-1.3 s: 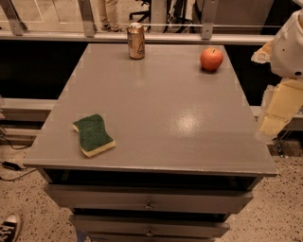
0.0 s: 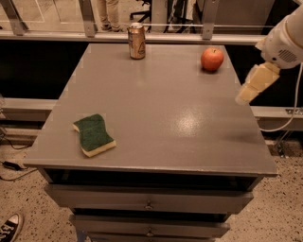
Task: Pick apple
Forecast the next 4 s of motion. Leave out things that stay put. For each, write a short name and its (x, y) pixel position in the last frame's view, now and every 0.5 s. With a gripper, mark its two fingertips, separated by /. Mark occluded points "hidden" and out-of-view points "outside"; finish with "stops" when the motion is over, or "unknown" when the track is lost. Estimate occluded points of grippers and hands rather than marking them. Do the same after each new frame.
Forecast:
red apple: (212, 60) (212, 60) (212, 60) (212, 60) (211, 59) (212, 55) (213, 50) (214, 44) (201, 37)
robot gripper: (240, 101)/(257, 46) (232, 94)/(255, 46) (219, 84)/(249, 47) (205, 75)/(237, 47) (198, 69)/(229, 47) (200, 64)/(222, 49) (201, 59)/(220, 46) (202, 53)/(220, 40) (189, 48)/(207, 34)

